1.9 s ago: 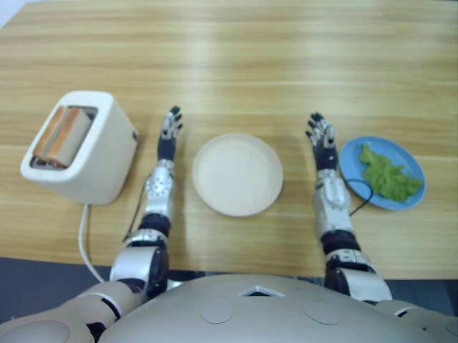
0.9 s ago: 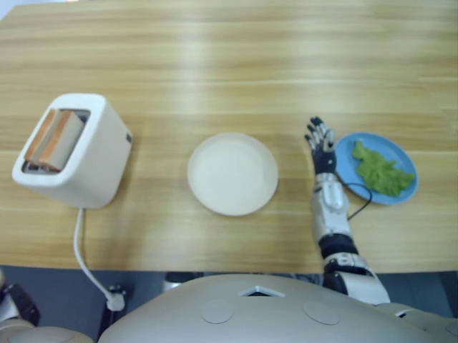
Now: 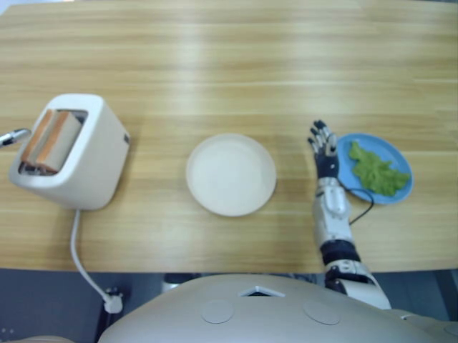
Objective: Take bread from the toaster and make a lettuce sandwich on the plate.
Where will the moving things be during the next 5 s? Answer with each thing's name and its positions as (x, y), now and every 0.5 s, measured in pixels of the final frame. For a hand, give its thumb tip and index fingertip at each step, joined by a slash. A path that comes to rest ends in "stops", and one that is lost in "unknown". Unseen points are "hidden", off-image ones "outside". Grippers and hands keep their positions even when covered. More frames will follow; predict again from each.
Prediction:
white bread slice: (47, 139) (47, 139) (47, 139) (47, 139) (47, 139) (47, 139) (47, 139) (46, 137) (44, 134) (32, 102) (33, 42)
left robot hand: (30, 132)/(0, 111) (46, 146)/(19, 121) (49, 146)/(22, 120) (44, 146)/(14, 120) (43, 146)/(13, 122) (38, 149)/(6, 124) (46, 151)/(19, 122) (43, 152)/(23, 125) (40, 148)/(29, 129) (33, 113)/(21, 96) outside

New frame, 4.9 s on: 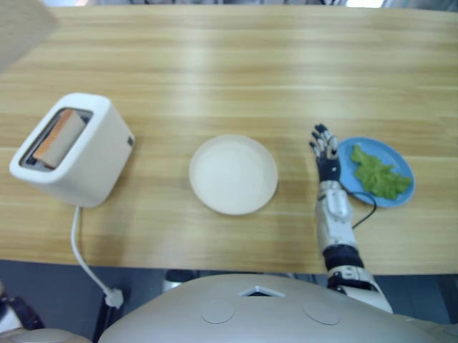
white bread slice: (4, 25) (150, 112) (237, 168) (231, 172) stops
green lettuce leaf: (379, 171) (379, 171) (379, 171) (380, 171) (382, 172) (382, 172) (382, 172) (384, 173) (367, 162) (338, 144) (308, 126)
left robot hand: outside outside (226, 154)/(219, 143) (223, 159)/(213, 131) (212, 156)/(203, 117) (192, 147)/(189, 119) (186, 145)/(185, 121) (188, 146)/(186, 124) (186, 146)/(185, 124) (183, 145)/(181, 124) (180, 144)/(178, 124)
right robot hand: (333, 139)/(321, 124) (332, 139)/(319, 125) (331, 140)/(318, 126) (332, 140)/(319, 125) (345, 146)/(339, 126) (373, 164)/(387, 132) (385, 183)/(406, 146) (397, 189)/(406, 156) (390, 172)/(391, 145) (365, 146)/(365, 126) (340, 120)/(339, 107)

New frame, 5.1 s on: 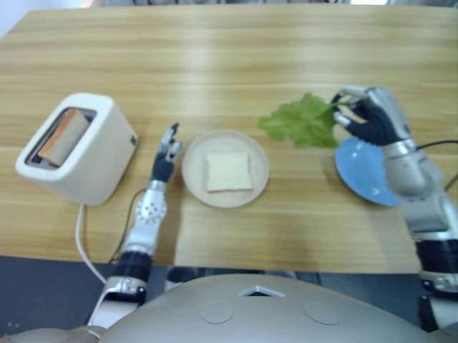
white bread slice: (62, 140) (62, 140) (62, 140) (62, 140) (62, 140) hidden hidden (56, 141) (51, 142) (47, 144) (69, 82)
green lettuce leaf: (302, 123) (246, 150) (228, 168) (225, 171) stops
left robot hand: (179, 144)/(177, 124) (174, 142)/(173, 124) (175, 144)/(174, 126) (177, 145)/(177, 127) (179, 146)/(179, 128) (118, 101)/(137, 46) (93, 115)/(95, 67) (80, 147)/(55, 118) (61, 155)/(40, 133) (46, 156)/(34, 138) (50, 93)/(30, 63)
right robot hand: (335, 115)/(333, 103) (266, 139)/(263, 128) (250, 165)/(248, 152) (242, 173)/(241, 147) (267, 158)/(266, 110) (295, 145)/(301, 101) (301, 149)/(310, 108) (302, 156)/(311, 117) (304, 157)/(314, 119) stops

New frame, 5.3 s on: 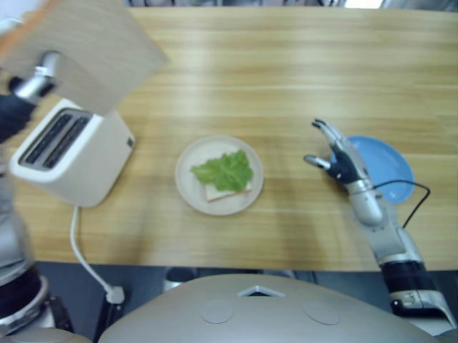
white bread slice: (227, 179) (227, 179) (227, 180) (227, 183) (227, 186) (228, 187) (227, 188) (224, 190) stops
white bread slice: (82, 44) (161, 109) (224, 161) (224, 167) (226, 171) (229, 174) (229, 176) (228, 178) (227, 180) (228, 178) (229, 177)
green lettuce leaf: (225, 171) (225, 171) (225, 173) (226, 178) (227, 182) (229, 185) (228, 186) (225, 187) stops
beige plate: (219, 175) (219, 175) (219, 176) (220, 180) (221, 183) (222, 184) (220, 185) stops
left robot hand: (53, 55)/(29, 18) (144, 109)/(130, 84) (216, 153)/(211, 138) (214, 159)/(209, 144) (214, 163)/(208, 149) (217, 164)/(211, 151) (209, 154)/(202, 136) (184, 124)/(177, 95) (160, 95)/(152, 55) (161, 103)/(157, 69) (159, 153)/(160, 133)
right robot hand: (304, 158)/(315, 120) (311, 155)/(323, 118) (315, 153)/(328, 118) (308, 155)/(320, 119) (283, 178)/(286, 136) (244, 224)/(230, 174) (230, 245)/(211, 195) (229, 248)/(209, 199) (227, 250)/(208, 203) (260, 214)/(239, 147) (293, 201)/(274, 148)

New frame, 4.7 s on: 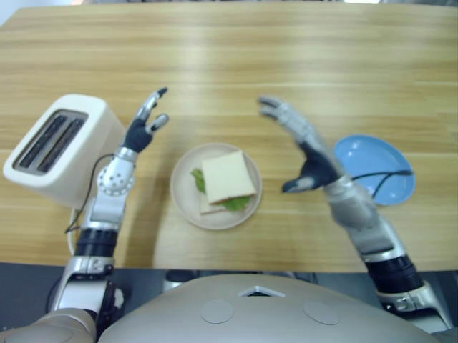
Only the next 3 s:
white bread slice: (222, 191) (222, 191) (222, 191) (224, 184) (232, 152) (238, 141) (238, 141)
white bread slice: (229, 177) (229, 177) (229, 177) (231, 170) (239, 141) (245, 131) (245, 131)
green lettuce leaf: (223, 188) (223, 188) (223, 188) (225, 181) (235, 149) (242, 138) (242, 138)
beige plate: (218, 185) (218, 185) (218, 185) (220, 178) (231, 146) (240, 134) (240, 134)
left robot hand: (167, 117)/(167, 89) (153, 177)/(156, 163) (161, 216)/(166, 206) (183, 227)/(189, 215) (199, 178)/(202, 166) (192, 130)/(191, 115) (145, 104)/(165, 91)
right robot hand: (283, 189)/(260, 109) (300, 209)/(283, 174) (287, 229)/(275, 216) (260, 236)/(251, 226) (260, 188)/(255, 176) (289, 156)/(281, 137) (373, 115)/(346, 88)

